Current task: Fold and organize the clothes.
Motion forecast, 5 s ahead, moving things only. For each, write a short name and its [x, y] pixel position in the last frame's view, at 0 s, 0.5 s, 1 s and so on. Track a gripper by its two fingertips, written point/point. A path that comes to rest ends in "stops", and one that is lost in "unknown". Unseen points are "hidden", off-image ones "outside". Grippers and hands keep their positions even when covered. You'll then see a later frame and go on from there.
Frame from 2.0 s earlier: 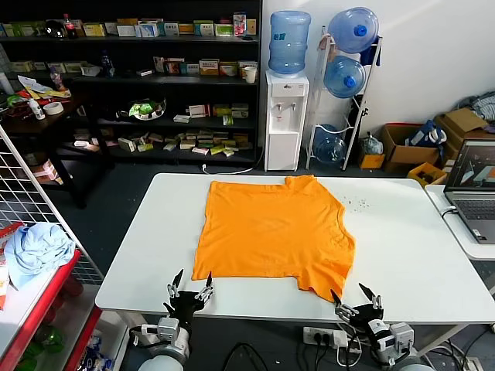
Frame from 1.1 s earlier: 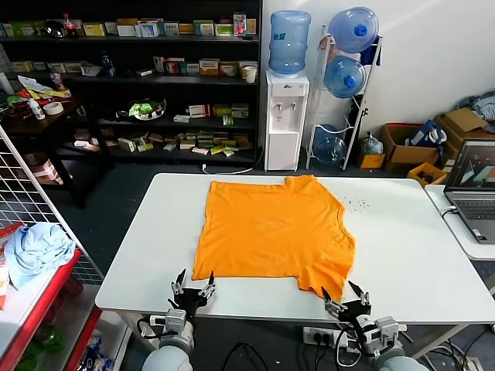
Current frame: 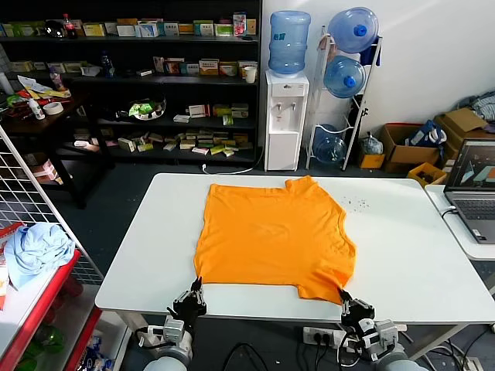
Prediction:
orange T-shirt: [276, 239] [276, 250] [276, 244] [276, 238] [275, 235] [276, 236] [276, 236] [276, 236] [278, 237] [279, 246] [280, 254]
robot's left gripper: [198, 277]/[200, 277] [188, 281]/[190, 281] [190, 272]/[192, 272] [193, 257]/[195, 258] [197, 247]/[199, 247] [188, 244]/[205, 248] [180, 256]/[207, 260] [187, 260]/[201, 261] [192, 262]/[194, 262] [189, 271]/[191, 271] [188, 282]/[195, 284]
robot's right gripper: [343, 290]/[341, 290] [354, 298]/[352, 299] [352, 275]/[349, 276] [348, 253]/[346, 253] [347, 246]/[343, 247] [364, 254]/[344, 259] [372, 271]/[346, 276] [365, 277]/[355, 279] [364, 280]/[362, 281] [369, 289]/[367, 289] [374, 300]/[365, 303]

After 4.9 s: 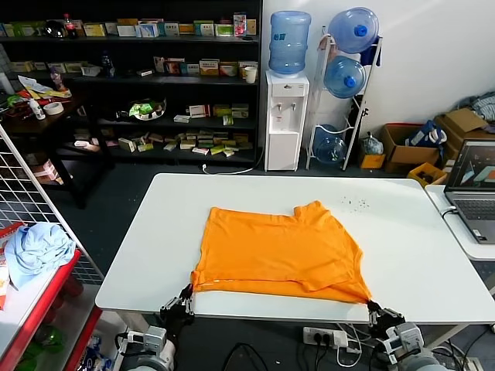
orange T-shirt: [280, 254] [280, 254] [280, 254] [280, 254] [280, 254] [280, 254] [279, 254] [277, 251] [275, 253] [275, 260] [275, 266]
robot's left gripper: [189, 284]/[193, 284] [183, 264]/[204, 270] [191, 228]/[218, 235] [197, 209]/[221, 213] [204, 208]/[227, 211] [207, 206]/[230, 208] [208, 212]/[225, 215] [211, 218]/[214, 219] [207, 222]/[208, 222] [199, 230]/[201, 230] [197, 254]/[199, 255]
robot's right gripper: [372, 302]/[367, 304] [379, 276]/[355, 282] [375, 233]/[347, 237] [357, 214]/[333, 216] [345, 209]/[323, 211] [344, 211]/[322, 212] [337, 216]/[326, 217] [330, 218]/[328, 219] [333, 213]/[331, 213] [346, 232]/[344, 232] [350, 261]/[347, 262]

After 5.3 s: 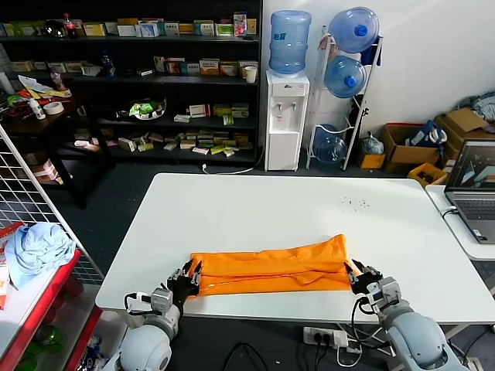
orange T-shirt: [275, 270] [276, 270] [276, 270] [267, 269] [240, 264] [230, 259] [245, 260] [252, 262] stops
robot's left gripper: [193, 260]/[202, 262] [183, 268]/[208, 270] [191, 275]/[207, 275] [198, 271]/[200, 272] [157, 247]/[159, 247] [166, 234]/[169, 234] [231, 243]/[234, 243] [276, 251]/[280, 252] [273, 244]/[294, 247] [220, 252]/[246, 254] [203, 256]/[227, 256]
robot's right gripper: [356, 262]/[345, 265] [365, 261]/[338, 270] [365, 262]/[337, 272] [365, 262]/[337, 272] [364, 259]/[335, 268] [369, 247]/[340, 254] [376, 246]/[346, 252] [379, 245]/[348, 251] [376, 244]/[345, 250] [374, 249]/[344, 256] [375, 250]/[345, 257]

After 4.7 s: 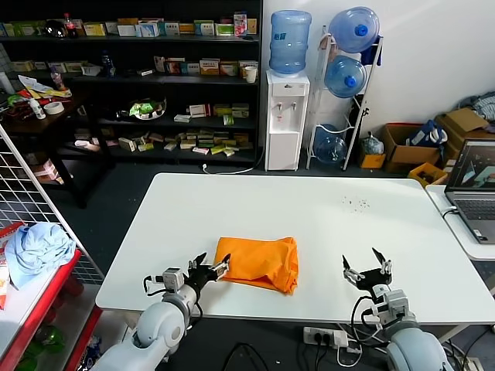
orange T-shirt: [256, 264] [255, 264] [254, 264] [235, 262] [173, 252] [103, 235] [105, 239] [130, 243] [166, 245] [218, 247] [253, 249]
robot's left gripper: [208, 254]/[233, 255] [206, 255]/[227, 255] [219, 257]/[226, 258] [210, 257]/[212, 257] [141, 246]/[144, 246] [67, 216]/[70, 216] [77, 215]/[79, 216] [141, 228]/[143, 229] [193, 237]/[195, 238] [250, 241]/[252, 241] [291, 236]/[299, 236]
robot's right gripper: [375, 250]/[345, 257] [375, 250]/[345, 256] [374, 248]/[343, 255] [370, 245]/[340, 252] [364, 240]/[334, 247] [363, 238]/[333, 244] [363, 241]/[334, 248] [365, 246]/[335, 253] [367, 246]/[338, 253] [373, 245]/[343, 251] [378, 245]/[348, 250]

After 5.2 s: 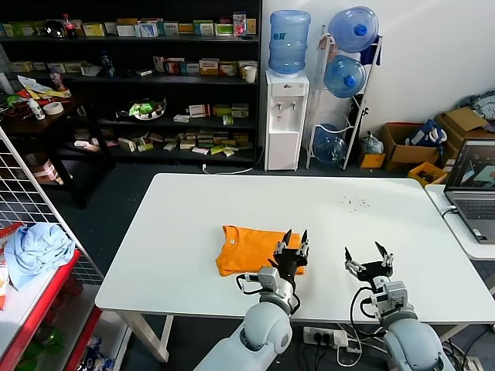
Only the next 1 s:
robot's left gripper: [293, 232]/[308, 232] [218, 226]/[246, 229] [172, 226]/[202, 232]
robot's right gripper: [378, 244]/[348, 249] [377, 242]/[347, 246] [375, 236]/[345, 240]

